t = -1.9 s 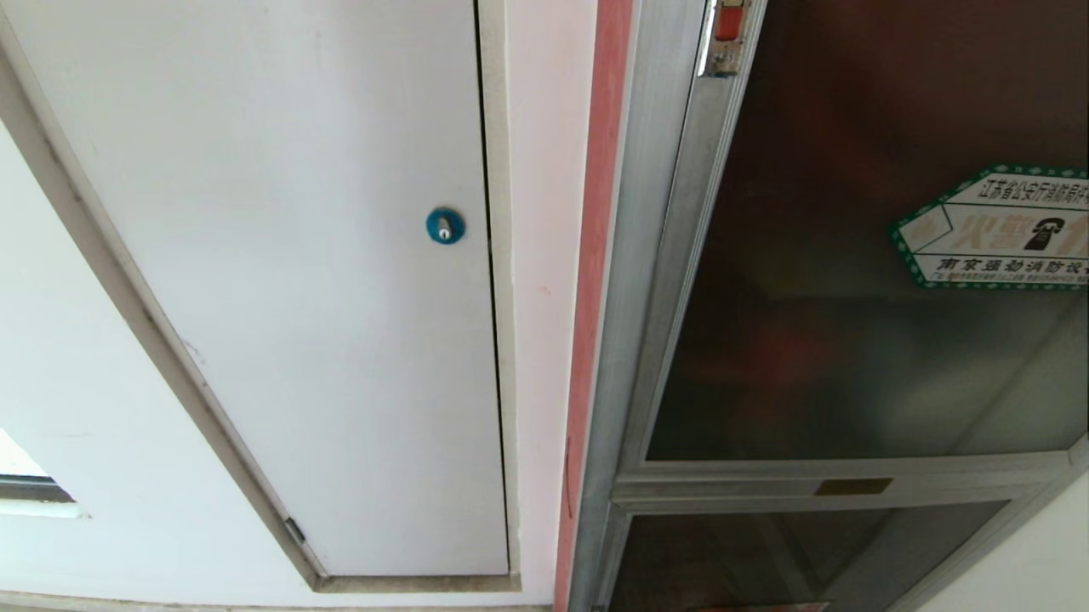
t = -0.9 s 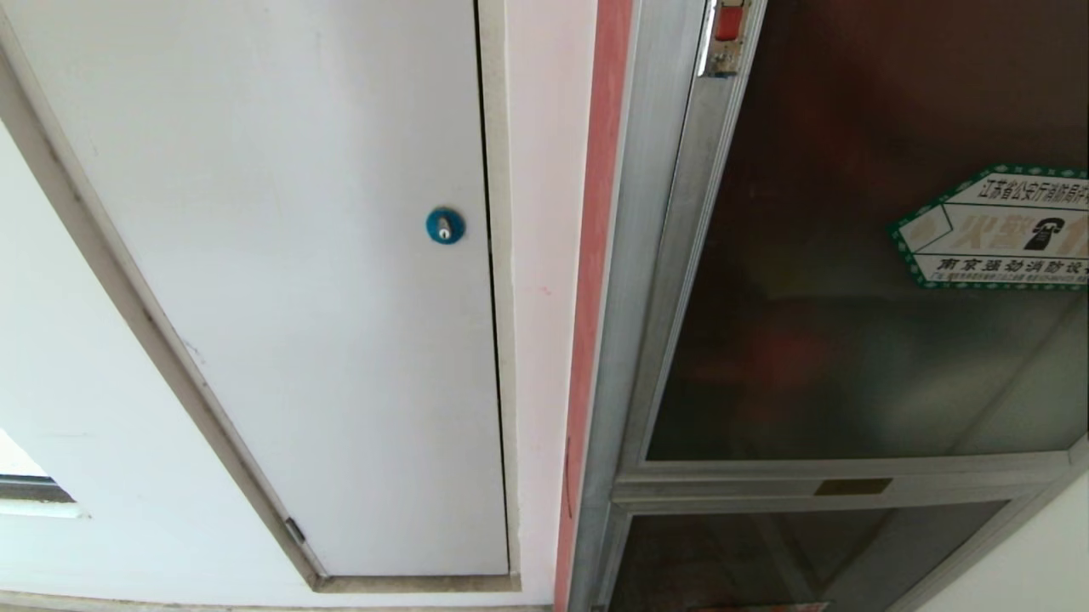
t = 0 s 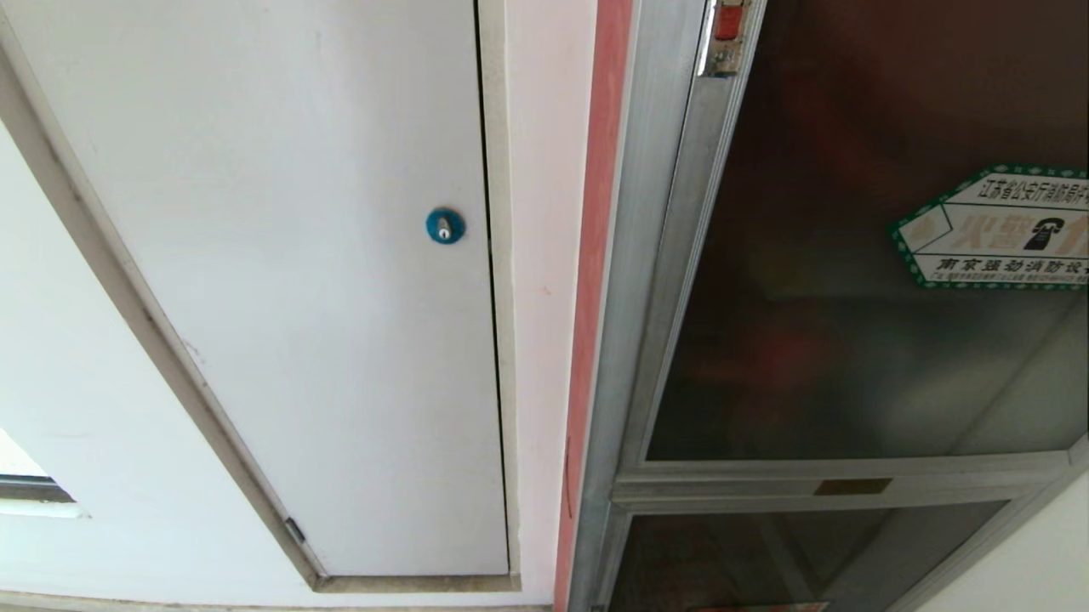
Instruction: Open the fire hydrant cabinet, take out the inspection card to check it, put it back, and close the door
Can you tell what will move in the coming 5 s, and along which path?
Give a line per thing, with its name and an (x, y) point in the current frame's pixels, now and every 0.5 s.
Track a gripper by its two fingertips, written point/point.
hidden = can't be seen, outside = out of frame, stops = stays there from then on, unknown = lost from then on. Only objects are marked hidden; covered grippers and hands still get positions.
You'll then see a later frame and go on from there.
robot's right gripper: outside outside (906, 105)/(906, 105) (804, 64)/(804, 65) (735, 40)/(735, 41) (710, 32)/(711, 33) (701, 24)/(703, 25) (690, 33)/(692, 33) (690, 50)/(691, 50) (694, 48)/(695, 49) (699, 42)/(700, 43)

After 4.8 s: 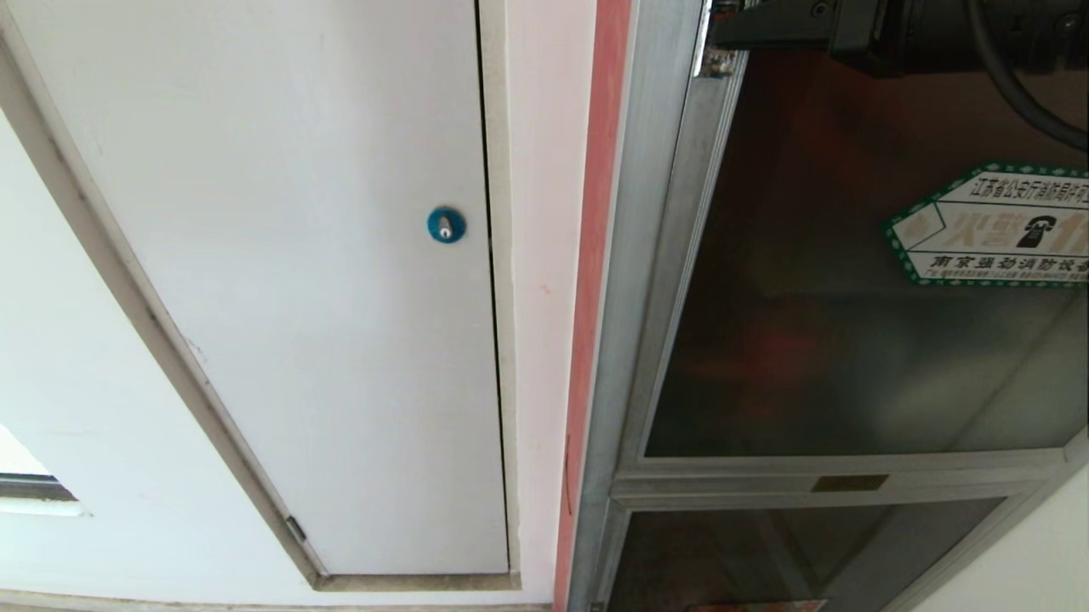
robot's right gripper: (695, 48)/(697, 48) (706, 35)/(708, 36) (722, 91)/(724, 92) (737, 80)/(739, 80) (714, 110)/(716, 109) (716, 108)/(719, 107) (705, 114)/(708, 113) (717, 85)/(720, 84) (726, 45)/(730, 45) (676, 22)/(762, 30) outside/(787, 8)

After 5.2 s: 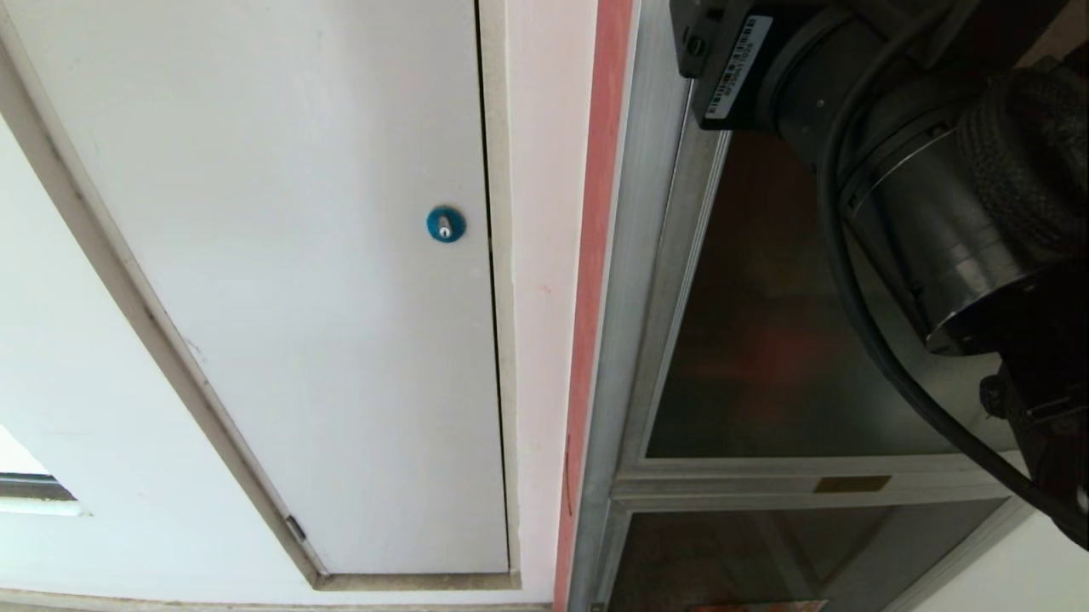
metal-framed glass cabinet door: (883, 236) (883, 236) (883, 236) (883, 236) (884, 237) (885, 238) (887, 241) (892, 247) (896, 251) (901, 253) (905, 255)
robot's right gripper: outside/(791, 5) outside outside outside outside outside outside outside outside outside outside

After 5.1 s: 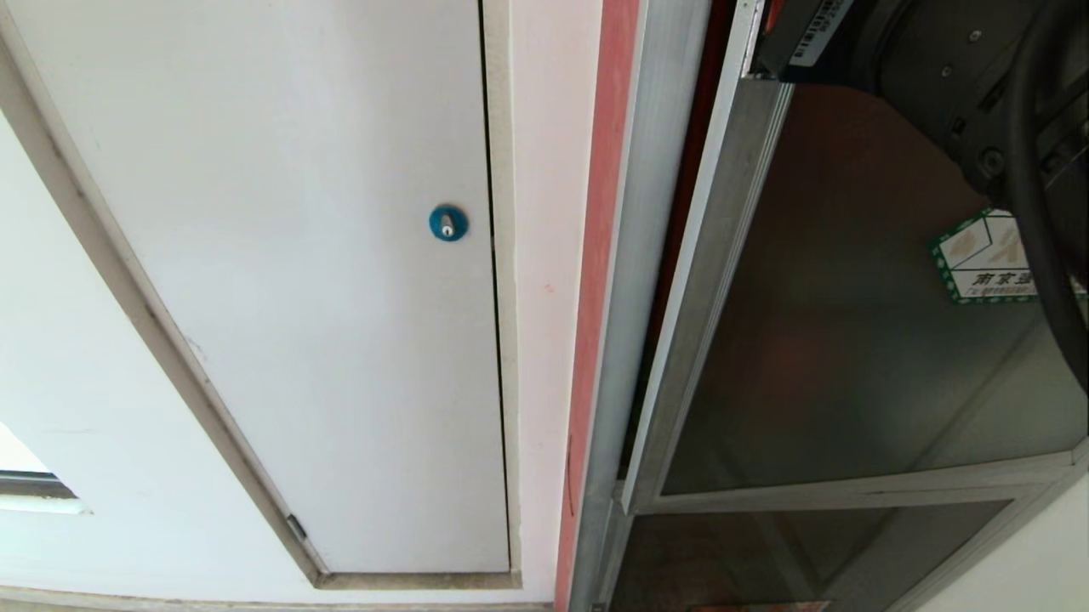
robot's right gripper: outside outside outside outside outside outside outside outside outside outside (1047, 605)/(1050, 605)

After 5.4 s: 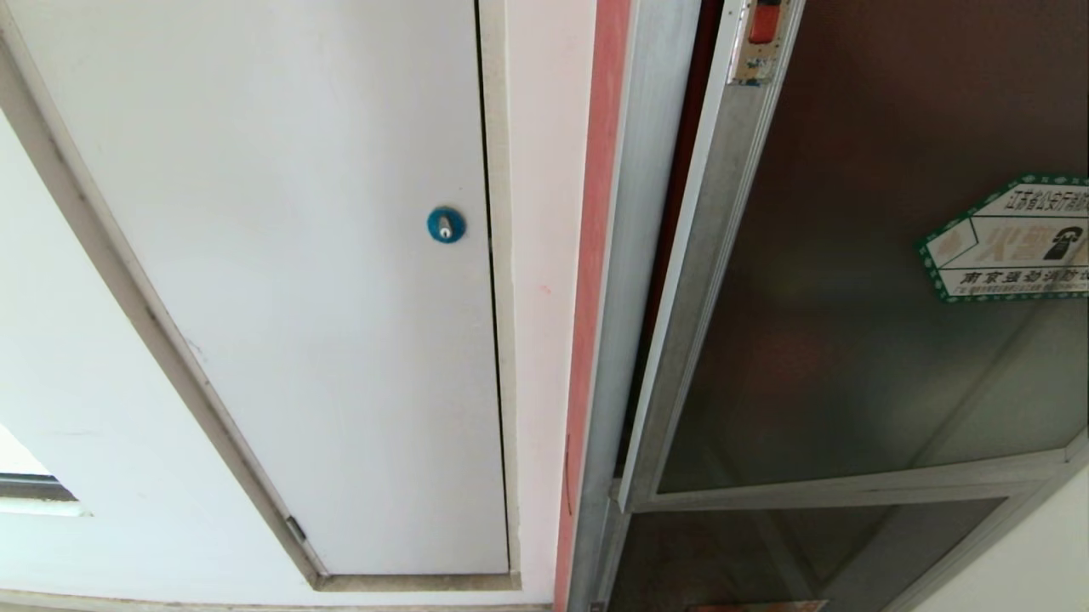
metal-framed glass cabinet door: (898, 253) (898, 253) (898, 253) (898, 253) (898, 253) (898, 253) (898, 253) (898, 253) (907, 260) (916, 269) (929, 282)
robot's left gripper: outside outside (28, 467)/(32, 469) (296, 251)/(297, 251) (481, 229)/(483, 229) (579, 246)/(581, 246) (621, 243)/(624, 243) (641, 233)/(643, 233) (677, 247)/(680, 247) (690, 264)/(693, 264) (721, 289)/(725, 289)

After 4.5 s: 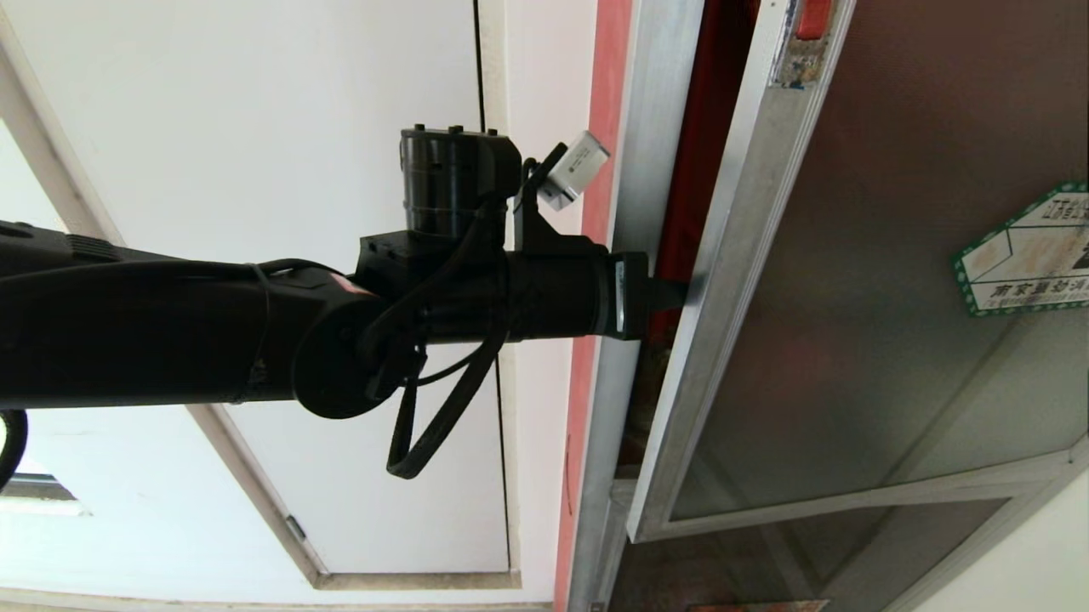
metal-framed glass cabinet door: (915, 269) (928, 281) (955, 321) (983, 405) (1020, 507) (1046, 548) stops
robot's left gripper: (689, 262)/(692, 262) (718, 287)/(721, 287) (777, 341)/(781, 342) (833, 394)/(838, 396) (911, 469)/(919, 473) (1001, 562)/(1010, 568) outside outside outside (795, 550)/(800, 555) (536, 441)/(538, 443)

